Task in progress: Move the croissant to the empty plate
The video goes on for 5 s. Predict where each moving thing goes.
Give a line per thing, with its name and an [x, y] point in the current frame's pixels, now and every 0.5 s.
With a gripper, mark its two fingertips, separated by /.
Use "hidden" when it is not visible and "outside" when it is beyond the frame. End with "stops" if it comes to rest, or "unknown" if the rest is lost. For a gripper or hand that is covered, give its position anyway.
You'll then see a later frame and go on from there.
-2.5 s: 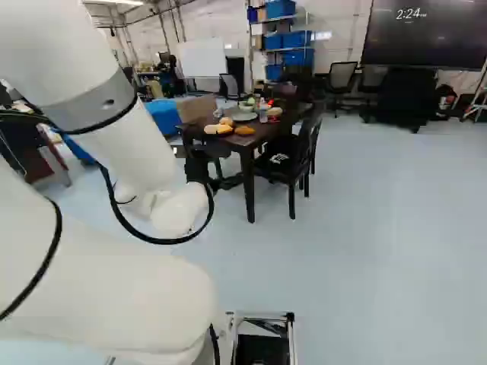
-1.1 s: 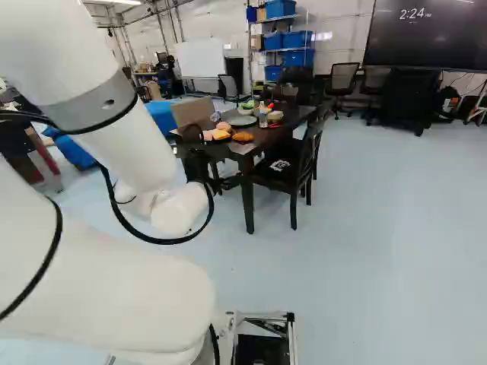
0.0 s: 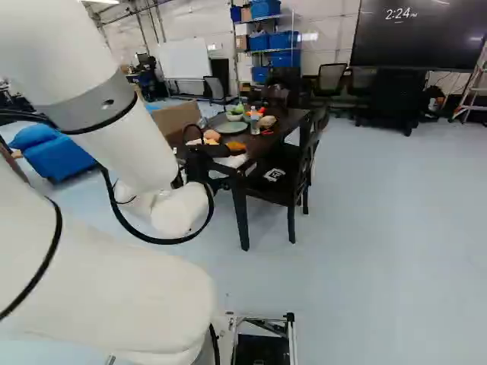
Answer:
golden croissant: [234, 147] [227, 153] [225, 159] [224, 164] [223, 167] stops
robot's right gripper: [207, 175]/[241, 176] [207, 175]/[241, 176] [207, 175]/[241, 176] [207, 175]/[241, 176] [207, 175]/[241, 176] [207, 165]/[241, 165] [208, 154]/[240, 154] [209, 153]/[240, 153] [210, 155]/[240, 154] stops

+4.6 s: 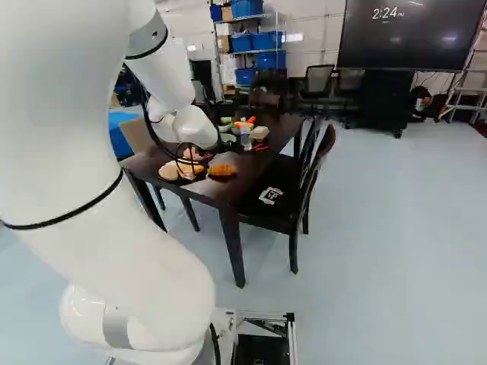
robot's right gripper: [212, 157]/[241, 156] [212, 157]/[241, 156] [213, 156]/[242, 155] [212, 155]/[242, 154] [212, 156]/[241, 156] [212, 158]/[241, 158] [212, 156]/[240, 160] [214, 154]/[238, 163] [217, 152]/[235, 166] [220, 151]/[232, 168] [223, 150]/[227, 169]

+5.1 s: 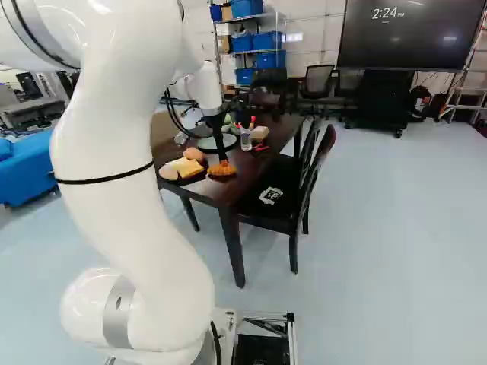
robot's right gripper: [224, 150]/[226, 169] [226, 149]/[224, 170] [224, 149]/[222, 169] [221, 149]/[220, 169] [222, 156]/[221, 175] [223, 159]/[221, 177] [223, 161]/[221, 178] [223, 165]/[222, 177] [223, 166]/[222, 177] [223, 166]/[222, 176] [222, 162]/[222, 172]

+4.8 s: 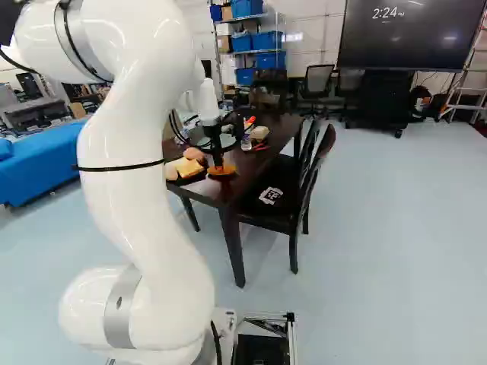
golden croissant: [222, 170] [222, 170] [222, 170] [222, 170] [222, 170] [222, 167] [220, 160] [219, 151] [217, 143] [215, 139] [214, 137]
robot's right gripper: [223, 164]/[222, 175] [222, 159]/[221, 170] [222, 162]/[222, 172] [223, 166]/[222, 176] [223, 168]/[222, 175] [223, 167]/[222, 174] [222, 160]/[221, 167] [221, 150]/[221, 158] [219, 139]/[218, 147] [215, 135]/[216, 143] [215, 135]/[215, 142]

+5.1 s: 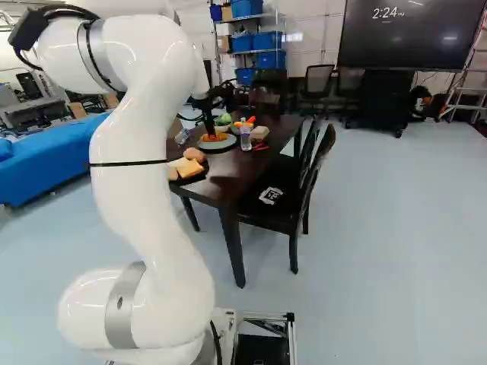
golden croissant: [214, 137] [214, 137] [214, 137] [214, 137] [215, 137] [215, 137] [215, 136] [215, 135] [215, 140] [215, 149] [215, 153]

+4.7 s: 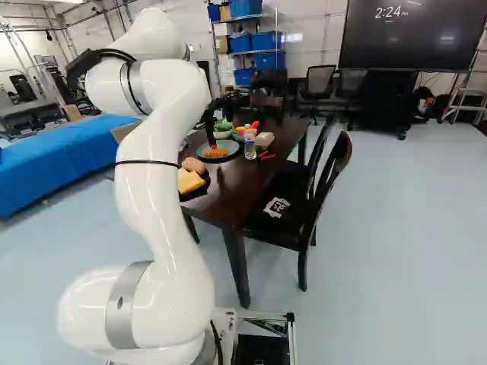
robot's right gripper: [215, 136]/[216, 150] [215, 132]/[216, 150] [214, 126]/[215, 144] [214, 128]/[215, 147] [215, 132]/[215, 151] [214, 135]/[215, 155] [218, 137]/[219, 158] [219, 137]/[224, 160] [218, 142]/[223, 166] stops

